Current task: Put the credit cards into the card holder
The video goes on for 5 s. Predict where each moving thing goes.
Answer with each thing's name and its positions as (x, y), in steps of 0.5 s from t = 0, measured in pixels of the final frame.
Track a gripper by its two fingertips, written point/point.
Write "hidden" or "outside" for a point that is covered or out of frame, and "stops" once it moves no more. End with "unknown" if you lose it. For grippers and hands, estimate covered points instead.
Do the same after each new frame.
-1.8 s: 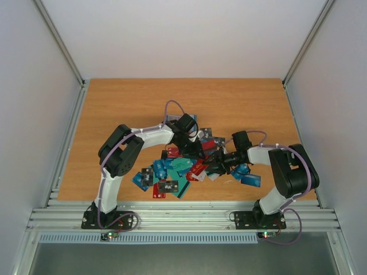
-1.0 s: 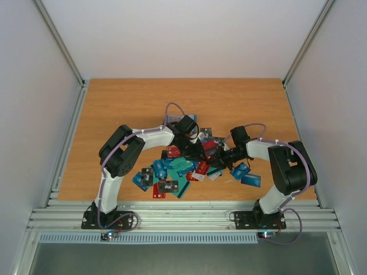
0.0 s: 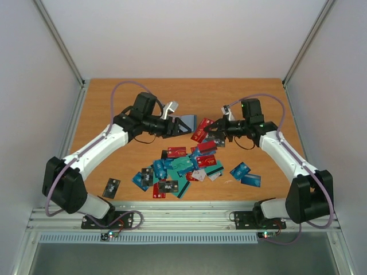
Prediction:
red VIP card: (202, 130) (202, 119) (201, 113) (201, 112) (201, 112) (195, 125) (183, 135) (177, 133) (179, 119) (182, 103) (182, 103)
red card with magnetic stripe: hidden hidden hidden hidden hidden (201, 117) (203, 136) (202, 151) stops
robot's left gripper: (183, 133)/(191, 131) (186, 129)/(190, 129) (191, 126)/(192, 125) (193, 121)/(193, 121) (193, 121)/(193, 121) (189, 130)/(189, 130) (178, 144)/(178, 144) (171, 144)/(171, 144) (178, 120)/(178, 120) (180, 111)/(180, 111) (180, 112)/(180, 111)
robot's right gripper: (204, 131)/(204, 131) (203, 118)/(203, 118) (203, 113)/(203, 113) (202, 112)/(202, 112) (202, 113)/(202, 113) (203, 115)/(204, 115) (202, 126)/(203, 126) (204, 144)/(212, 146) (191, 120)/(196, 120) (184, 107)/(186, 107) (184, 105)/(184, 105)

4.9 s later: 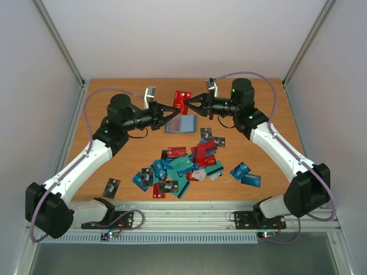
red VIP card: (182, 103) (183, 105) (182, 104) (181, 104) (182, 106) (180, 112) (177, 114) (177, 116) stops
robot's left gripper: (180, 111)/(180, 111) (176, 116)/(182, 112) (173, 110)/(176, 109) (175, 108)/(176, 108) (177, 109)/(177, 109) (175, 113)/(175, 113) (176, 115)/(176, 115) (174, 116)/(174, 116) (174, 117)/(174, 117) stops
robot's right gripper: (184, 104)/(184, 104) (185, 106)/(185, 106) (184, 106)/(184, 106) (184, 106)/(184, 106) (184, 107)/(185, 105) (196, 120)/(202, 120) (189, 118)/(193, 120) (186, 113)/(188, 114) (187, 121)/(188, 122) (188, 124)/(189, 125) (188, 125)/(189, 126)

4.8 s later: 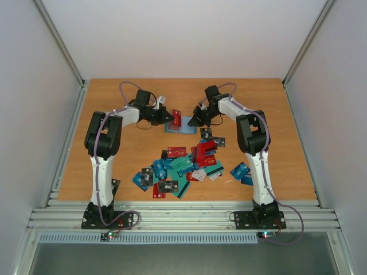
red VIP card: (177, 118) (177, 119) (177, 121) (177, 122) (177, 123) (177, 123) (179, 124) (180, 125) (179, 124) (179, 122) (179, 120)
robot's left gripper: (175, 119)/(175, 119) (175, 120)/(175, 120) (175, 121)/(175, 121) (176, 123)/(176, 123) (176, 123)/(176, 123) (176, 124)/(176, 124) (176, 126)/(176, 126) (180, 126)/(180, 126) (178, 126)/(178, 126) (177, 122)/(177, 122) (178, 121)/(178, 121)
robot's right gripper: (188, 125)/(189, 125) (188, 125)/(189, 126) (189, 125)/(190, 125) (189, 124)/(190, 125) (190, 124)/(190, 125) (189, 114)/(194, 116) (192, 118)/(197, 119) (192, 122)/(197, 123) stops

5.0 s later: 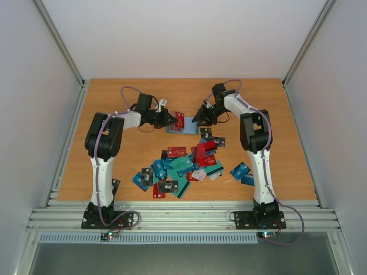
red VIP card: (179, 120) (179, 120) (181, 124) (181, 125) (186, 126) (188, 126) stops
robot's left gripper: (178, 121)/(178, 121) (178, 122)/(178, 122) (179, 125)/(179, 125) (180, 127)/(180, 127) (185, 127)/(185, 127) (186, 127)/(187, 127) (188, 131)/(190, 129) (185, 131)/(191, 128) (182, 133)/(189, 130) (179, 131)/(183, 130) (184, 133)/(184, 133)

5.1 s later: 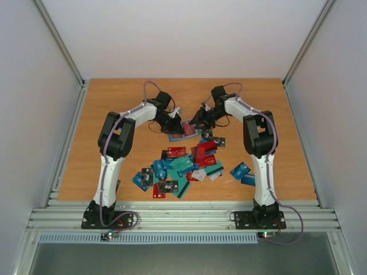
red VIP card: (189, 128) (190, 128) (191, 127) (191, 127) (191, 127) (188, 127) (184, 128) (179, 130) (175, 131) (171, 133) (169, 132)
robot's left gripper: (185, 133)/(185, 133) (187, 132)/(187, 132) (187, 132)/(187, 132) (187, 132)/(187, 132) (187, 132)/(187, 132) (184, 130)/(185, 130) (172, 128)/(174, 128) (166, 125)/(168, 125) (156, 130)/(160, 129) (159, 131)/(165, 131) (156, 136)/(164, 137)
robot's right gripper: (190, 125)/(194, 127) (191, 124)/(195, 125) (192, 124)/(197, 125) (193, 124)/(197, 125) (191, 125)/(196, 126) (187, 125)/(191, 126) (182, 124)/(186, 125) (175, 125)/(179, 125) (167, 127)/(171, 128) (169, 131)/(173, 132) (169, 133)/(174, 133)

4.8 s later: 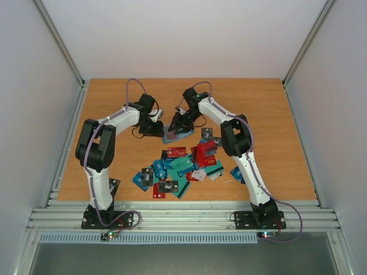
robot's left gripper: (157, 135)/(165, 136) (154, 134)/(162, 135) (147, 130)/(156, 130) (149, 118)/(158, 117) (177, 136)/(184, 137) (188, 152)/(195, 151) (191, 153)/(198, 153) (193, 151)/(200, 151) (194, 151)/(199, 151) (194, 149)/(198, 149) (194, 149)/(195, 149)
robot's right gripper: (169, 132)/(173, 133) (170, 133)/(174, 134) (170, 134)/(175, 134) (171, 128)/(175, 128) (193, 140)/(198, 140) (200, 153)/(203, 154) (201, 156)/(204, 156) (199, 155)/(202, 156) (199, 154)/(202, 156) (197, 153)/(200, 154) (196, 151)/(198, 153)

